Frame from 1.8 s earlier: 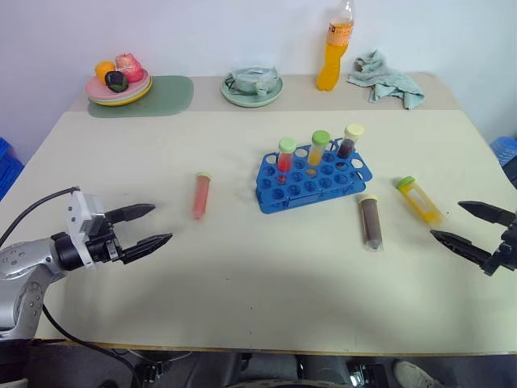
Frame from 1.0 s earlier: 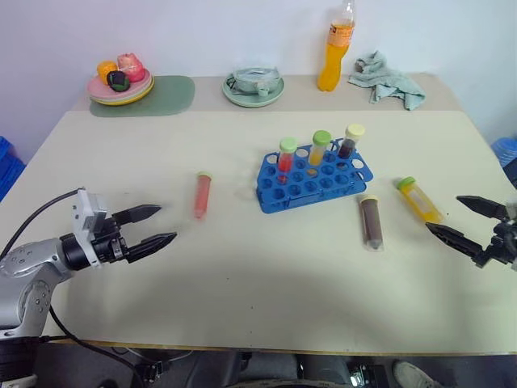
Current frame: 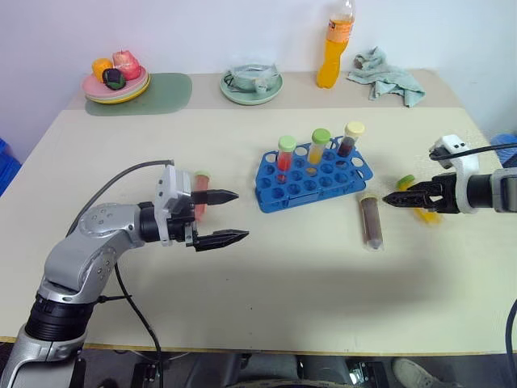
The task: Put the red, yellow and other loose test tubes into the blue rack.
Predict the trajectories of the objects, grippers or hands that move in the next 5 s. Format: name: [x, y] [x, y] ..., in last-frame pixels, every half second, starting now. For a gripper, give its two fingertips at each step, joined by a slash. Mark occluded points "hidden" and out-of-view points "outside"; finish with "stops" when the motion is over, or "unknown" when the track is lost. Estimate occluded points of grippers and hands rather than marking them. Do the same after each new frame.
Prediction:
brown test tube with cream cap: [372, 221] [367, 221] [353, 218] [345, 216] [347, 218] [344, 187] [347, 149] [353, 146] [354, 151] stops
yellow test tube with green cap: [420, 200] [422, 201] [416, 199] [413, 198] [416, 199] [415, 199] [413, 198] stops
left gripper: [239, 196]/[249, 233] [246, 198]/[256, 235] [245, 199]/[256, 236] [245, 200]/[255, 237] [245, 200]/[256, 237] [245, 200]/[256, 238] [245, 194]/[257, 230] [244, 190]/[258, 225] [242, 189]/[257, 224] [242, 185]/[257, 221] [243, 183]/[257, 219]
right gripper: [382, 199]/[406, 190] [351, 211]/[374, 205] [337, 212]/[362, 203] [328, 212]/[353, 202] [330, 212]/[346, 203] [326, 179]/[343, 169] [336, 134]/[358, 130] [347, 128]/[369, 130] [345, 135]/[370, 137] [338, 140]/[369, 138] [336, 143]/[371, 137]

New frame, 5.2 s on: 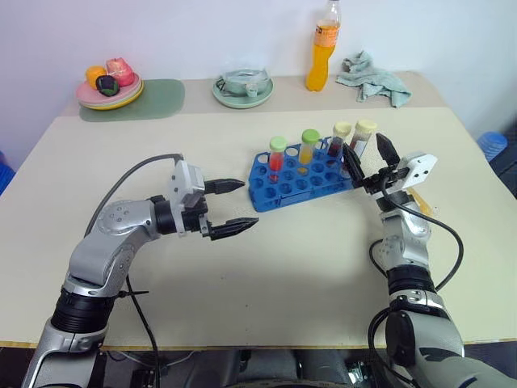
brown test tube with cream cap: [355, 149] [355, 149] [355, 149] [354, 149] [354, 150] [354, 149] [355, 150] [353, 154] [351, 158] [353, 165] [354, 163]
right gripper: [343, 142]/[377, 133] [348, 162]/[377, 147] [347, 145]/[372, 128] [338, 148]/[364, 129] [333, 148]/[360, 128] [338, 145]/[367, 123] [339, 148]/[367, 125] [333, 156]/[361, 131] [327, 163]/[355, 137] [353, 158]/[378, 135] [386, 155]/[413, 135]

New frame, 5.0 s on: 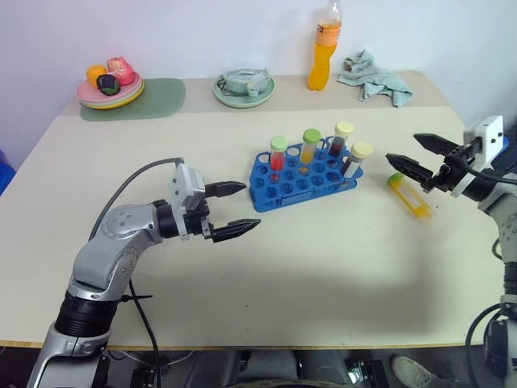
yellow test tube with green cap: [410, 196] [410, 196] [410, 196] [410, 194] [333, 202] [326, 150] [324, 154] [317, 154] [321, 154] [321, 157] [321, 162]
left gripper: [246, 186]/[261, 221] [252, 194]/[264, 231] [256, 200]/[266, 239] [255, 203]/[265, 242] [255, 202]/[265, 241] [254, 188]/[267, 225] [250, 175]/[266, 210] [243, 168]/[263, 200] stops
right gripper: [386, 155]/[413, 135] [386, 179]/[413, 164] [385, 196]/[413, 187] [395, 194]/[410, 184] [319, 205]/[336, 192] [316, 142]/[339, 138] [315, 146]/[338, 143] [308, 147]/[330, 145] [312, 147]/[334, 144] [311, 151]/[335, 147] [298, 163]/[332, 152]

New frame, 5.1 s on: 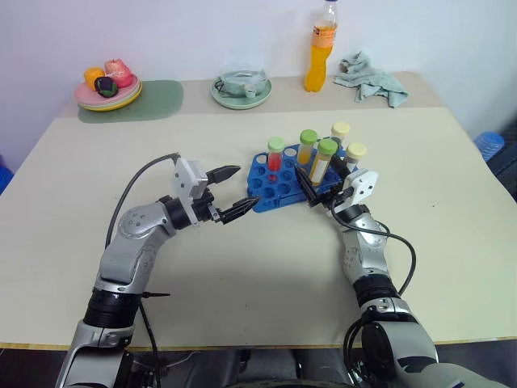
brown test tube with cream cap: [350, 164] [351, 164] [358, 165] [358, 165] [356, 164] [354, 164] [361, 165] [364, 166] stops
yellow test tube with green cap: [321, 162] [321, 172] [326, 172] [327, 172] [325, 171] [323, 171] [329, 172] [333, 173] stops
red test tube with light green cap: hidden [196, 196] [200, 193] [201, 194] [205, 193] [215, 187] [270, 161] [296, 157] [301, 166] [307, 164] [308, 165]
left gripper: [241, 167]/[260, 197] [215, 158]/[243, 171] [195, 160]/[222, 161] [215, 167]/[226, 175] [218, 174]/[227, 184] [219, 168]/[228, 180] [270, 144]/[284, 156] [295, 142]/[310, 153] [301, 152]/[313, 163] [308, 152]/[320, 163] [307, 153]/[320, 163]
right gripper: [295, 165]/[331, 154] [310, 190]/[337, 165] [333, 202]/[354, 170] [327, 180]/[341, 141] [317, 179]/[331, 143] [316, 182]/[332, 147] [326, 194]/[348, 166] [339, 211]/[366, 188] [346, 223]/[374, 202] [349, 221]/[378, 202] [349, 216]/[379, 194]

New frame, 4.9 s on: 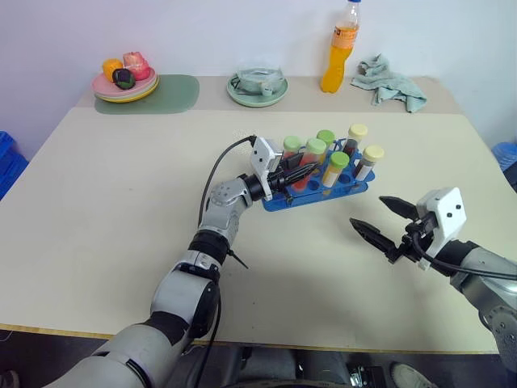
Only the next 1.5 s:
red test tube with light green cap: [308, 165] [305, 169] [302, 174] [298, 179]
left gripper: [308, 153]/[320, 164] [301, 156]/[316, 171] [294, 160]/[312, 180] [287, 164]/[307, 189]

